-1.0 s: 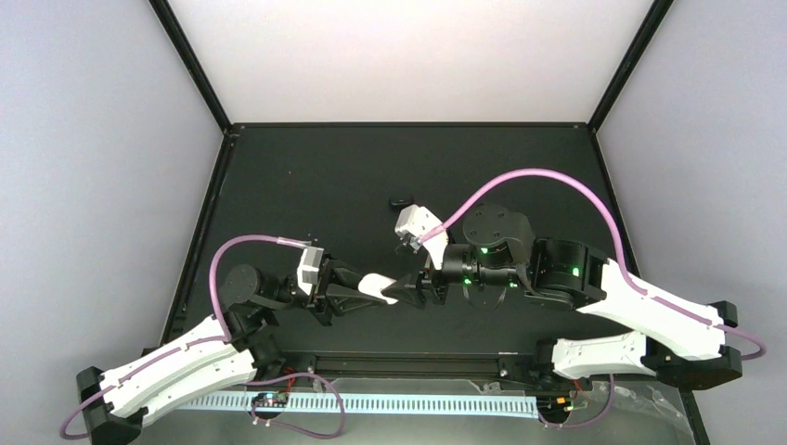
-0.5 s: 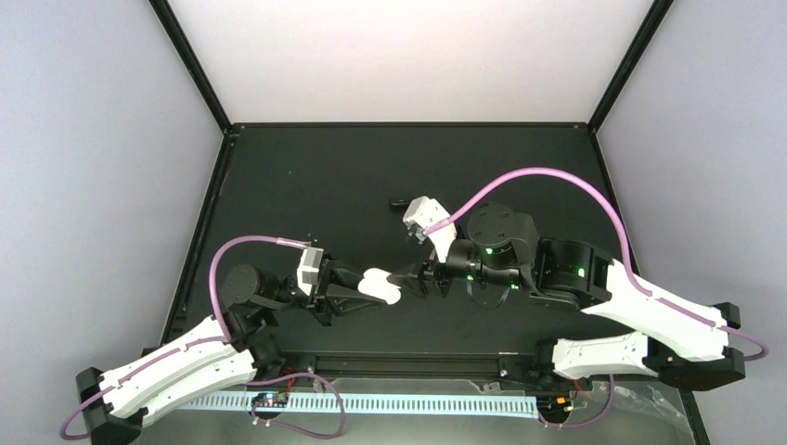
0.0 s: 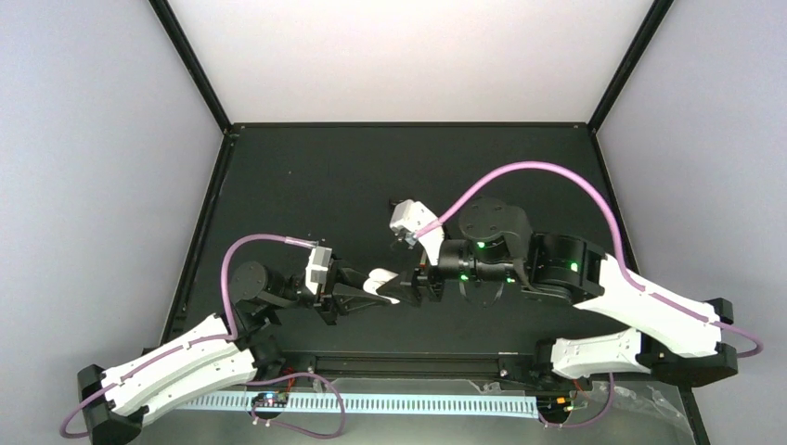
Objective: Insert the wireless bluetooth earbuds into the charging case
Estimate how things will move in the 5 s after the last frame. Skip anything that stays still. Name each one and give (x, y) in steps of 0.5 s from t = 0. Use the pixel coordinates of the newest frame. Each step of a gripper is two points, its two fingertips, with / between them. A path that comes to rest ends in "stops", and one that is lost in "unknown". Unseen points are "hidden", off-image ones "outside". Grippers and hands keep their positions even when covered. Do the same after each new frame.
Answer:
white charging case: (381, 286) (382, 286) (382, 286) (382, 287) (381, 287) (380, 288) (379, 290) (378, 292) (390, 265) (396, 251) (399, 250)
left gripper: (387, 283)/(385, 302) (387, 283)/(385, 302) (387, 283)/(386, 302) (387, 283)/(385, 303) (386, 283)/(384, 303) (385, 284)/(382, 304) (384, 285)/(381, 305) (383, 285)/(380, 306) (391, 258)/(396, 274) (398, 243)/(404, 256) (401, 241)/(405, 255)
right gripper: (376, 289)/(378, 293) (376, 285)/(377, 289) (375, 282)/(377, 286) (378, 282)/(379, 286) (379, 284)/(380, 287) (380, 285)/(381, 289) (384, 283)/(385, 287) (388, 281)/(389, 284) (406, 271)/(408, 275) (421, 274)/(423, 278) (430, 266)/(432, 270)

